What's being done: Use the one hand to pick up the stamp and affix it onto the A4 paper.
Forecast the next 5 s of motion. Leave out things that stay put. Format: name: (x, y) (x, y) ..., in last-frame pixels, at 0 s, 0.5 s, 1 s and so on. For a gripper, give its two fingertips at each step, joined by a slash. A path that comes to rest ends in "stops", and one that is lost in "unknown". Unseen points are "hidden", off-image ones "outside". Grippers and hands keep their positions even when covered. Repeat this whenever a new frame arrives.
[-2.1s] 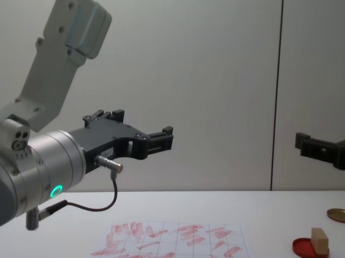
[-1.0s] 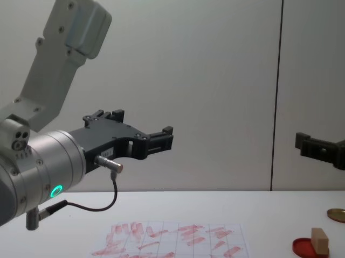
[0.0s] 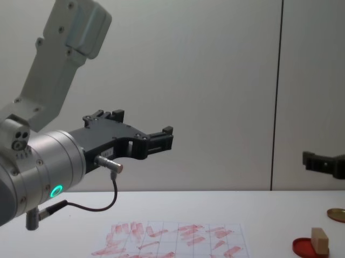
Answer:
tan block stamp: (320, 241) (320, 241) (320, 241) (320, 241) (320, 241) (320, 241) (318, 240) (315, 235) (312, 230) (310, 233) (309, 240)
right gripper: (306, 159)/(344, 160) (310, 179)/(344, 179) (311, 197)/(344, 197) (307, 212)/(344, 212) (299, 224)/(341, 224) (301, 233)/(333, 232) (307, 233)/(320, 232) (305, 229)/(318, 228) (302, 225)/(315, 224) (300, 227)/(313, 226) (298, 235)/(312, 233)

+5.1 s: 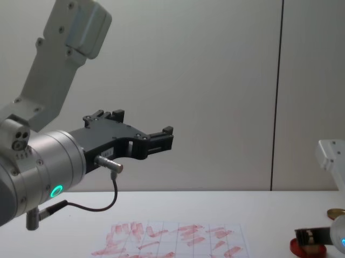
tan block stamp: (308, 242) (308, 245) (304, 232) (294, 211) (264, 197) (228, 218) (207, 240) (200, 250) (197, 256) (202, 257) (203, 239)
round red ink pad: (308, 249) (307, 251) (305, 246) (303, 244) (302, 246) (302, 246) (302, 246) hidden hidden hidden hidden
gridded paper with red marks: (172, 243) (172, 246) (172, 243) (172, 242) (172, 243) (172, 243) (172, 243) (172, 243) (172, 243) (178, 245) (179, 244)
right gripper: (298, 236)/(312, 234) (298, 239)/(311, 238) (295, 227)/(308, 225) (285, 206)/(298, 204) (255, 192)/(268, 191) (219, 215)/(232, 213) (198, 237)/(211, 235) (190, 247)/(204, 244) (188, 254)/(202, 251) (193, 256)/(206, 254) (194, 237)/(207, 234)

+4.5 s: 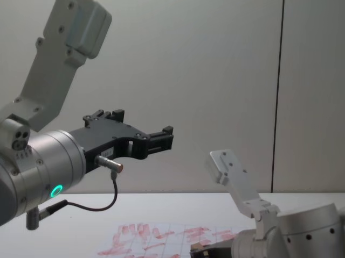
tan block stamp: (202, 257) (203, 239) (203, 221) (210, 205) (243, 199) (276, 194) (298, 208) (305, 223) (308, 232) (310, 237) (310, 237)
right gripper: (193, 256)/(206, 254) (194, 237)/(207, 234) (195, 217)/(207, 215) (202, 200)/(214, 199) (234, 195)/(247, 193) (267, 189)/(280, 188) (289, 204)/(302, 202) (295, 219)/(308, 217) (292, 223)/(318, 221) (289, 213)/(326, 211) (291, 186)/(332, 183)

